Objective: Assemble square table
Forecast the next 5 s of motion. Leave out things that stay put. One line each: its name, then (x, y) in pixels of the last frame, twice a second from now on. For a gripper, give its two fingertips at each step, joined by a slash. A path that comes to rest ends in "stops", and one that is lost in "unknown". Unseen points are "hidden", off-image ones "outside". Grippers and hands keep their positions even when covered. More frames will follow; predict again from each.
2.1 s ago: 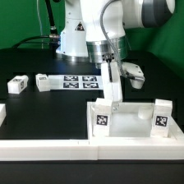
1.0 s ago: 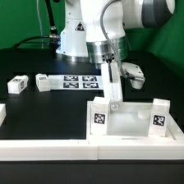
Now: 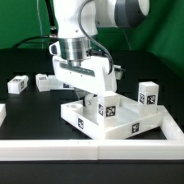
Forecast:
white square tabletop with legs: (112, 116) (108, 110) (101, 110) (94, 111) (87, 111) (95, 115) (117, 122) (125, 123) (128, 123) (131, 124) (131, 124)
gripper: (84, 105)/(85, 105) (74, 107)/(77, 107) (70, 110)/(73, 110) (72, 115)/(74, 114) (91, 125)/(92, 123) (92, 127)/(92, 126) (128, 140)/(127, 138) (141, 139)/(140, 138) (139, 139)/(137, 133) (140, 143)/(135, 126) (134, 137)/(129, 120)

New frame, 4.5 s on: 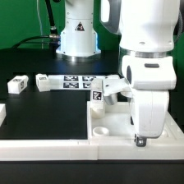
gripper: (140, 143)/(135, 126) (134, 137)/(129, 120) (88, 88)/(94, 76) (77, 85)/(93, 74) (41, 78)/(72, 71) (42, 80)/(76, 74) (42, 83)/(70, 78) (45, 84)/(72, 79) (45, 84)/(72, 79) (45, 84)/(72, 79) (42, 84)/(69, 79)

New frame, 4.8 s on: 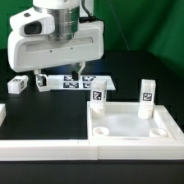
white table leg: (43, 83) (43, 83) (43, 83) (43, 83) (43, 83) (43, 83) (43, 83) (43, 83) (43, 83) (52, 67) (53, 64)
gripper: (45, 85)/(72, 79) (35, 80)/(60, 74) (37, 80)/(61, 75) (35, 86)/(58, 80) (40, 87)/(62, 80) (32, 82)/(54, 76) (33, 83)/(54, 78) (37, 86)/(49, 83) (39, 86)/(48, 83) (46, 69)/(56, 67) (48, 65)/(59, 62)

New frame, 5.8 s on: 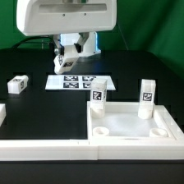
white table leg: (66, 60) (97, 59) (117, 65) (136, 71) (149, 76) (157, 80) (165, 84) (164, 95) (161, 106) (161, 110) (163, 114)
gripper: (62, 53)/(75, 52) (89, 51)/(102, 51) (100, 46)/(114, 47) (105, 49)/(119, 51) (162, 56)/(177, 55) (155, 60)/(170, 59) (160, 70)/(174, 69) (158, 81)/(172, 79) (153, 93)/(167, 92) (158, 96)/(172, 94) (158, 99)/(172, 97)

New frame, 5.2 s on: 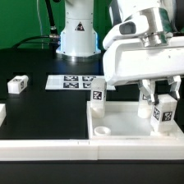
gripper: (157, 103)/(171, 101) (157, 105)/(171, 103) (149, 106)/(178, 102) (150, 105)/(182, 99) (145, 103)/(178, 97) (144, 104)/(177, 97) (138, 104)/(172, 101) (142, 109)/(176, 105) (152, 108)/(168, 107) (154, 107)/(168, 110) (162, 106)/(170, 112)

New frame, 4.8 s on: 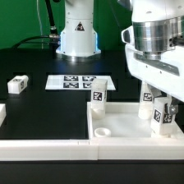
gripper: (161, 106)/(170, 112) (158, 105)/(179, 114) (153, 107)/outside (148, 115)/(182, 112) (157, 114)/(174, 114) (155, 112)/(169, 116) (159, 111)/(171, 117) (149, 111)/(182, 115) (148, 115)/(182, 112) (155, 115)/(176, 114) (155, 114)/(171, 116)

